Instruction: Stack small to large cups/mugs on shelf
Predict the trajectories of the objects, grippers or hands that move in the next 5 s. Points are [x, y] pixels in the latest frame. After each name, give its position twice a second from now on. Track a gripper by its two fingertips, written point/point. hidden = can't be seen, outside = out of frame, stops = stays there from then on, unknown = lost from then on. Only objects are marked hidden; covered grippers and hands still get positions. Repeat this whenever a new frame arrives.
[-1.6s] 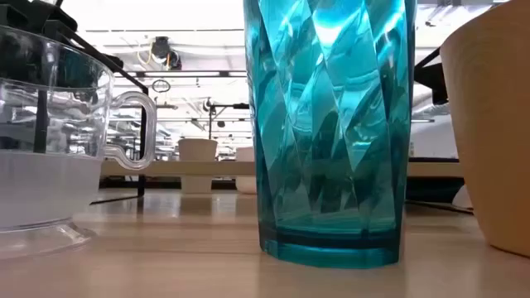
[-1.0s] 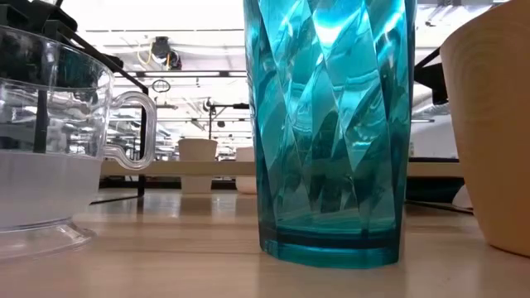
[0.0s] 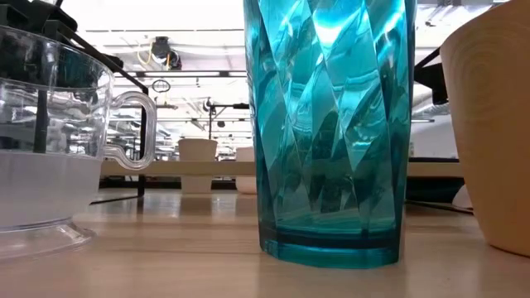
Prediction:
robot's left gripper: [121, 62]/[118, 60] [121, 62]/[118, 60] [121, 62]/[118, 60] [121, 62]/[118, 60] [121, 62]/[118, 60] [121, 62]/[118, 60] [121, 62]/[118, 60] [121, 62]/[118, 60] [121, 62]/[118, 59] [124, 65]/[122, 62] [129, 56]/[126, 53]
robot's right gripper: [415, 90]/[415, 90] [415, 90]/[415, 90] [415, 90]/[415, 90] [415, 90]/[415, 90] [415, 90]/[415, 90] [415, 90]/[415, 90] [415, 90]/[415, 90] [415, 90]/[415, 90] [415, 89]/[415, 89] [414, 86]/[414, 86] [413, 73]/[413, 73]

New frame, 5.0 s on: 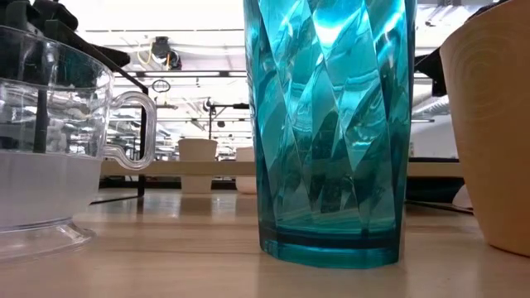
robot's left gripper: [129, 56]/[126, 53] outside [123, 23]/[121, 19] [130, 35]/[129, 32] outside outside outside outside outside [114, 18]/outside [67, 41]/outside
robot's right gripper: [413, 73]/[413, 73] [424, 11]/[424, 11] [415, 60]/[415, 60] [416, 43]/[416, 43] outside/[387, 4] outside outside outside outside/[355, 5] stops

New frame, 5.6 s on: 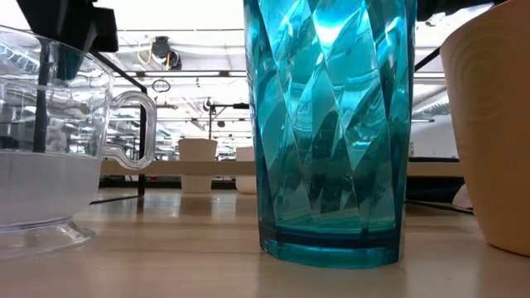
clear plastic mug: [48, 142] [48, 142] [48, 142] [48, 142] [43, 129] [23, 74] hidden hidden hidden [204, 22] [203, 21]
robot's left gripper: [70, 74]/[48, 32] [78, 96]/[57, 62] [92, 122]/[71, 94] [91, 129]/[60, 103] [86, 125]/[60, 104] [34, 90]/[33, 89] [81, 60]/[81, 60] outside outside [209, 8]/[209, 8] [208, 10]/[208, 10]

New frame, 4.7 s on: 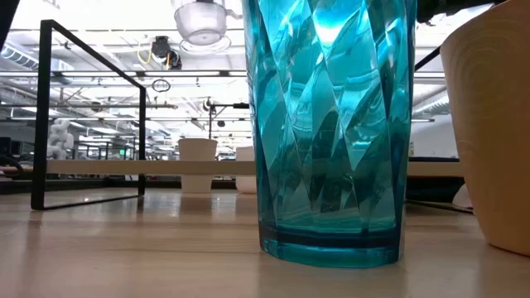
clear plastic mug: [204, 22] [203, 21] [205, 19] [223, 31] [232, 36] [230, 36] stops
robot's left gripper: [208, 10]/[208, 10] [208, 10]/[208, 10] [212, 9]/[212, 9] [236, 27]/[236, 27] [240, 27]/[240, 27] [237, 29]/[237, 29] [238, 29]/[238, 29] [237, 29]/[237, 29] [237, 29]/[237, 29] [239, 31]/[235, 25] [234, 9]/[229, 0]
robot's right gripper: [364, 1]/[357, 14] outside/[326, 8] outside/[293, 8] [299, 1]/[293, 17] [278, 17]/[274, 31] [261, 12]/[258, 27] [261, 14]/[258, 25] [258, 24]/[258, 25] stops

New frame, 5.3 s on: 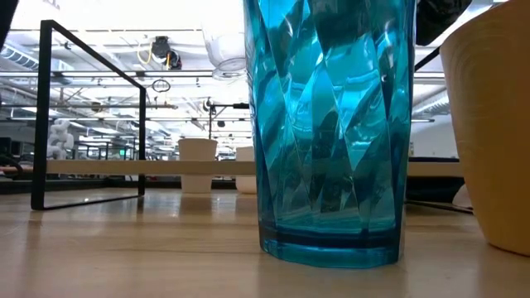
clear plastic mug: [229, 41] [255, 22] hidden hidden hidden hidden hidden hidden hidden hidden hidden
robot's left gripper: outside outside outside outside outside [112, 35]/[104, 24] [113, 39]/[106, 29] [113, 38]/[106, 27] [113, 39]/[106, 27] [113, 45]/[106, 34] [113, 45]/[106, 34]
robot's right gripper: [259, 28]/[259, 29] outside outside outside outside [328, 16]/[328, 17] [329, 3]/[330, 4] [331, 23]/[331, 23] [334, 38]/[335, 39] [337, 21]/[337, 22] [342, 6]/[342, 6]

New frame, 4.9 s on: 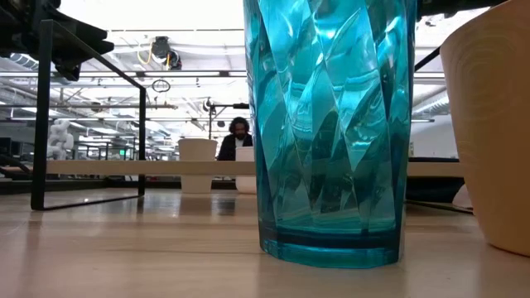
robot's left gripper: [113, 45]/[106, 34] [113, 46]/[106, 35] [116, 52]/[112, 42] [117, 55]/[114, 45] [117, 56]/[115, 46] [117, 58]/[114, 47] [117, 58]/[114, 47] [117, 58]/[114, 47] [117, 61]/[116, 51] stops
robot's right gripper: [342, 5]/[342, 6] [342, 19]/[342, 20] [341, 37]/[341, 38] [337, 60]/[337, 60] [353, 66]/[353, 66] [362, 80]/[361, 81] [367, 90]/[367, 90] [364, 110]/[364, 111] [368, 105]/[367, 105] [372, 102]/[372, 102] [370, 100]/[369, 101]

